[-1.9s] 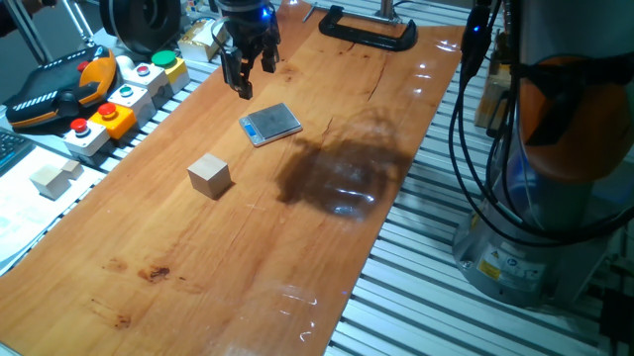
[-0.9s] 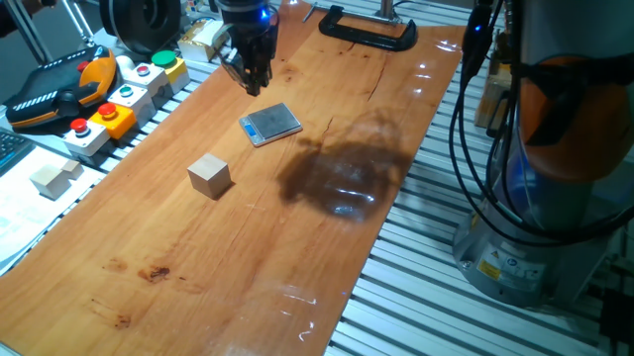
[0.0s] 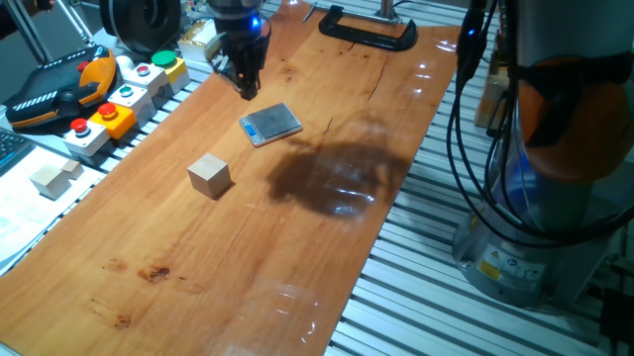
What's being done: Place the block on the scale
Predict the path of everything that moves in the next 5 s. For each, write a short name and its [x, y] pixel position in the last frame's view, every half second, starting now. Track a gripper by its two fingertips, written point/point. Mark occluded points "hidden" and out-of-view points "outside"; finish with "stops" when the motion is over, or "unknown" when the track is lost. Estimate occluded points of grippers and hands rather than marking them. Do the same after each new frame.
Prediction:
gripper: [254, 92]/[254, 92] [245, 101]/[245, 101] [238, 112]/[238, 112] [234, 123]/[234, 123] [232, 131]/[232, 131] [228, 144]/[228, 144] [225, 147]/[225, 147] [225, 146]/[225, 146] [223, 146]/[223, 146] [216, 150]/[221, 146] [206, 157]/[223, 142]

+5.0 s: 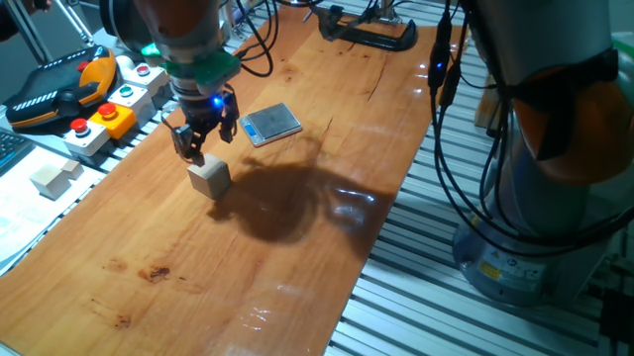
gripper: [202, 160]/[225, 141] [195, 168]/[225, 144] [193, 172]/[223, 149] [193, 174]/[222, 151] [192, 177]/[221, 153] [192, 179]/[221, 156] [192, 183]/[220, 160] [192, 184]/[220, 160] [192, 184]/[220, 161] [192, 184]/[221, 161] [199, 181]/[219, 164]

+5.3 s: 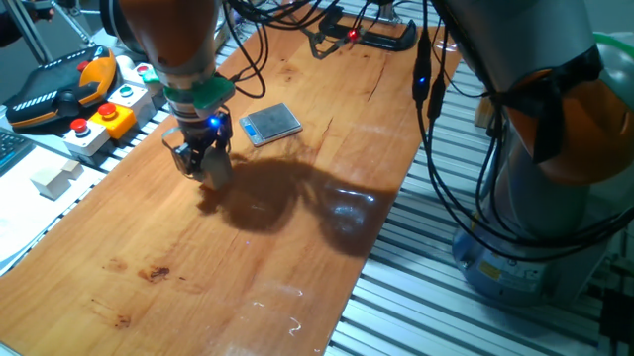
wooden block: [213, 168] [218, 155] [230, 143] [238, 128] [243, 124] [246, 122] [246, 121] [251, 118] [264, 108] [269, 104] [271, 103]
gripper: [199, 176]/[219, 159] [206, 162]/[225, 144] [218, 151]/[237, 134] [224, 136]/[244, 119] [232, 131]/[251, 114] [234, 131]/[251, 114] [235, 131]/[250, 113] [239, 129]/[253, 110] [254, 117]/[268, 100] [259, 113]/[273, 96] [261, 111]/[276, 96]

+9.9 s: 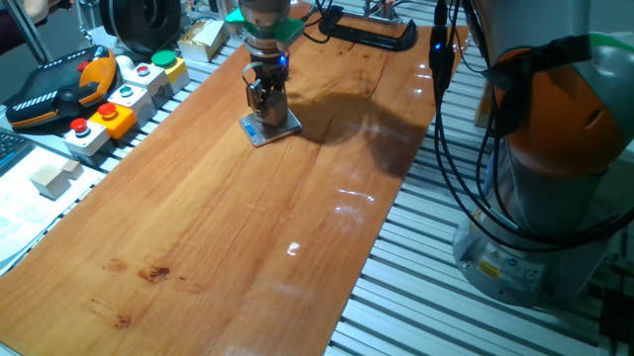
gripper: [261, 115]/[275, 101] [262, 115]/[276, 101] [262, 115]/[276, 101] [262, 116]/[277, 102] [262, 117]/[277, 103] [260, 117]/[278, 99] [258, 110]/[278, 92] [253, 100]/[274, 81] [253, 93]/[265, 83] [261, 89]/[262, 88] [267, 91]/[267, 91]

